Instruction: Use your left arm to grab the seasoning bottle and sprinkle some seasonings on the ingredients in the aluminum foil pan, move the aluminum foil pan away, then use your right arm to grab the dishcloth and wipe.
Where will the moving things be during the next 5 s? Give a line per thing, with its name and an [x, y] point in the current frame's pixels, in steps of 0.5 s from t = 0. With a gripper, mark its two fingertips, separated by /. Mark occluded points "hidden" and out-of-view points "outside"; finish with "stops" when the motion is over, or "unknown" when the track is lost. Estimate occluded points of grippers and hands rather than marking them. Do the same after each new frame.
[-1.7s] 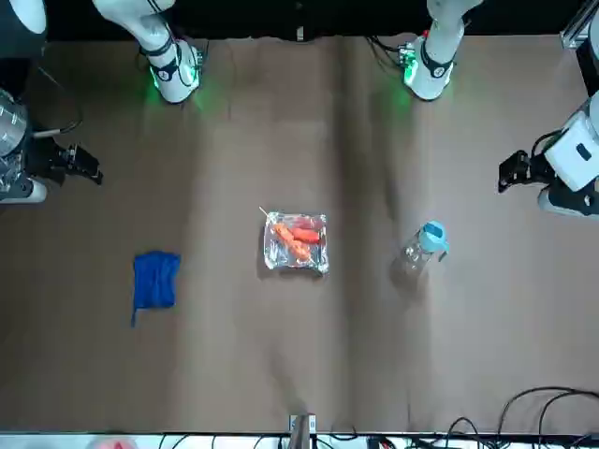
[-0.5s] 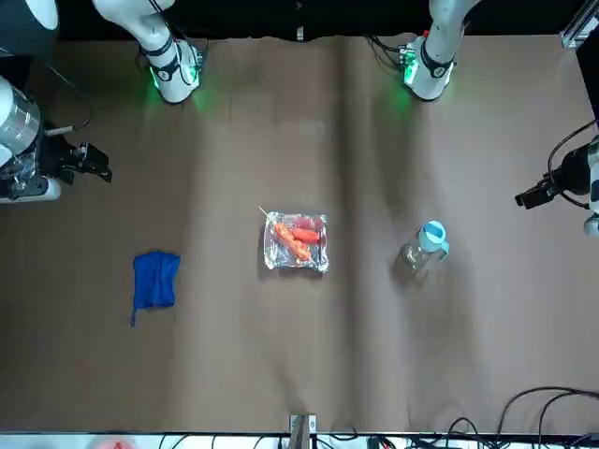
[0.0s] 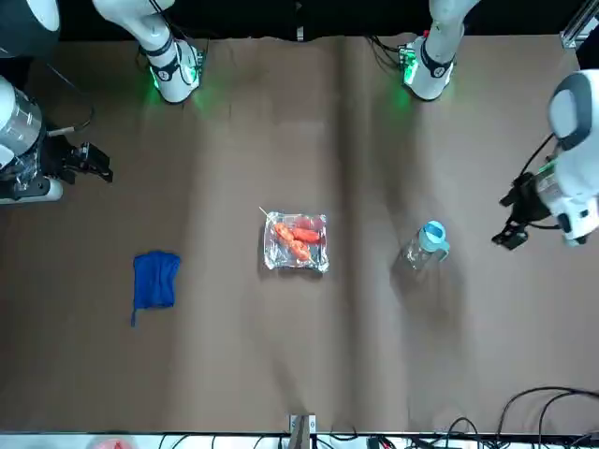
left gripper: [111, 181]/[113, 172] [116, 188]/[118, 179] [125, 196]/[126, 186] [152, 209]/[153, 193] [164, 218]/[165, 201] [152, 226]/[153, 210] [140, 233]/[140, 218] [132, 239]/[132, 224] stops
right gripper: [493, 240]/[501, 202] [474, 248]/[478, 210] [457, 256]/[458, 217] [449, 263]/[450, 225] [442, 263]/[443, 227] [440, 262]/[442, 228] [439, 261]/[441, 229] [437, 259]/[439, 230] [435, 256]/[436, 233] [436, 259]/[438, 236] [431, 257]/[433, 235]

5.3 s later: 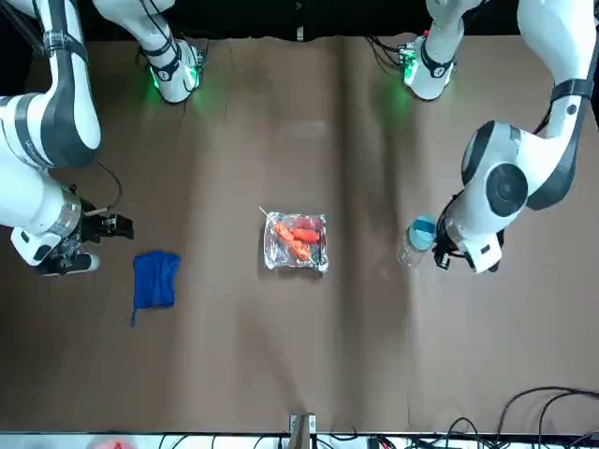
clear seasoning bottle with blue lid: [416, 241] [394, 224] [383, 219] [373, 217] [357, 234] [352, 255] [345, 262] [345, 264] [341, 264] stops
right gripper: [423, 252]/[425, 229] [401, 233]/[402, 212] [390, 228]/[391, 206] [379, 226]/[379, 203] [364, 243]/[358, 222] [358, 262]/[354, 243] [345, 266]/[352, 249] [340, 266]/[354, 252] [334, 266]/[351, 254] stops

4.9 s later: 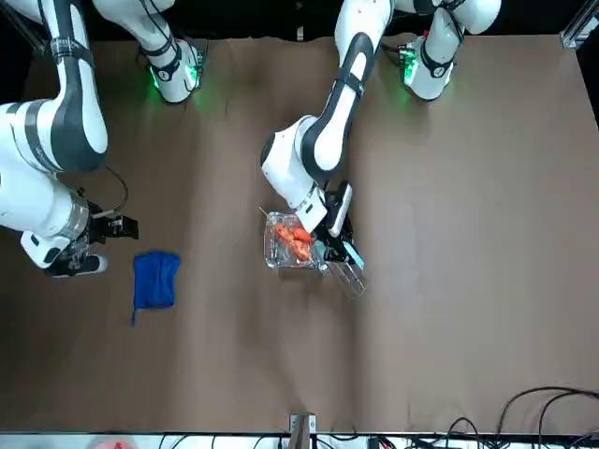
clear seasoning bottle with blue lid: [340, 265] [342, 260] [344, 254] [375, 250] [420, 246] [427, 252] [422, 258] [420, 261] stops
left gripper: [138, 238]/[138, 223] [138, 238]/[138, 223] [138, 238]/[138, 223] [138, 239]/[137, 224] [138, 239]/[137, 224] [138, 239]/[137, 224] [138, 239]/[137, 224] [135, 238]/[134, 224] [132, 238]/[131, 223] [144, 259]/[144, 246] [158, 276]/[158, 265]
right gripper: [331, 268]/[350, 255] [339, 266]/[349, 250] [347, 265]/[348, 244] [385, 263]/[383, 238] [431, 259]/[432, 234] [437, 263]/[437, 238] [432, 267]/[432, 244] [430, 269]/[430, 247] [432, 271]/[434, 240] [437, 278]/[439, 240] [446, 272]/[451, 230]

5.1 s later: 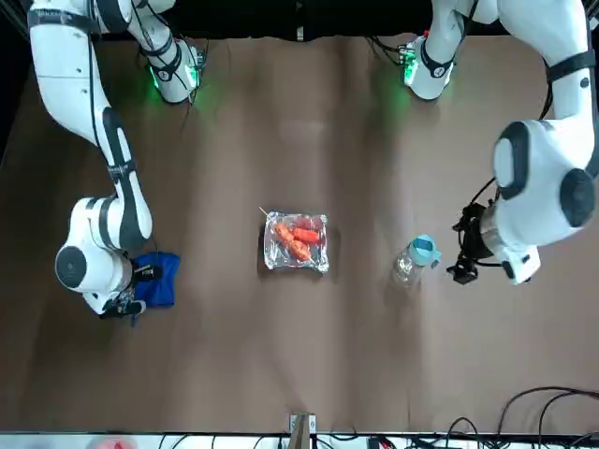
aluminum foil pan with food: [296, 241] [296, 241] [296, 241] [296, 241] [296, 241] [297, 241] [296, 228] [291, 196] [285, 159] stops
blue dishcloth: [155, 281] [155, 281] [156, 277] [156, 274] [158, 268] [170, 257] [188, 253] [198, 250] [217, 243] [245, 247] [268, 248]
left gripper: [160, 278]/[160, 267] [162, 281]/[162, 271] [162, 278]/[162, 270] [162, 274]/[162, 269] [163, 268]/[163, 264] [176, 256]/[175, 251] [194, 250]/[193, 245] [205, 249]/[204, 244] [226, 242]/[225, 238] [254, 245]/[254, 241] [278, 246]/[278, 241]
right gripper: [447, 271]/[453, 228] [396, 256]/[411, 233] [365, 259]/[377, 238] [337, 262]/[343, 244] [315, 263]/[317, 248] [315, 257]/[316, 248] [314, 243]/[316, 236] [307, 213]/[310, 206] [300, 179]/[303, 171] [303, 194]/[307, 179] [325, 202]/[329, 183]

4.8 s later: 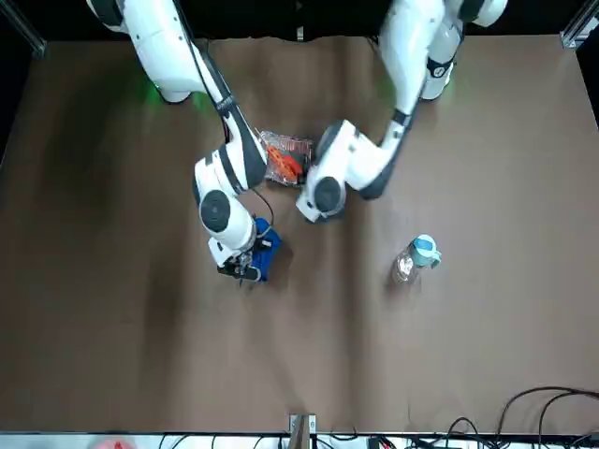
blue dishcloth: [261, 249] [278, 246] [294, 243] [285, 245] [272, 249] [266, 253] [293, 262] [279, 265] [268, 262] [252, 245] [186, 250]
left gripper: [271, 247]/[271, 242] [287, 244]/[287, 240] [302, 242]/[303, 237] [292, 247]/[293, 242] [279, 252]/[280, 248] [273, 258]/[274, 254] [299, 263]/[300, 259] [285, 268]/[286, 264] [274, 267]/[275, 262] [258, 251]/[258, 248] [185, 255]/[184, 251]
right gripper: [304, 204]/[310, 184] [356, 200]/[358, 180] [409, 195]/[407, 176] [446, 186]/[444, 169] [481, 176]/[479, 162] [509, 167]/[507, 156] [507, 167]/[505, 156] [509, 164]/[507, 152] stops

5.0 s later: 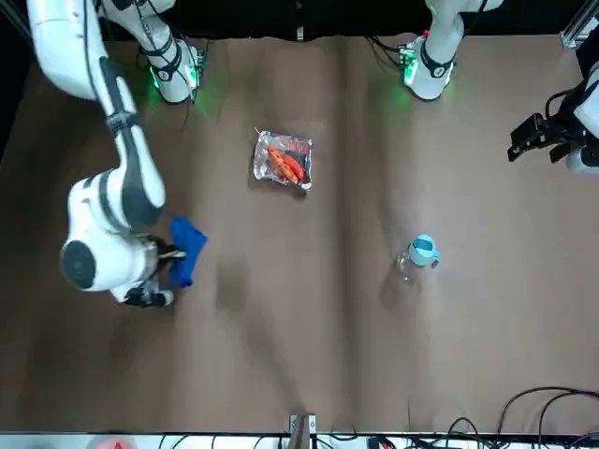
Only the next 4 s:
blue dishcloth: [186, 250] [169, 258] [151, 267] [138, 274] stops
left gripper: [185, 255]/[184, 251] [171, 263]/[170, 259] [156, 271]/[155, 267] [144, 279]/[143, 274] [141, 275]/[141, 266] [126, 237]/[125, 226] [105, 194]/[105, 183] [105, 174]/[106, 163] [108, 167]/[109, 156]

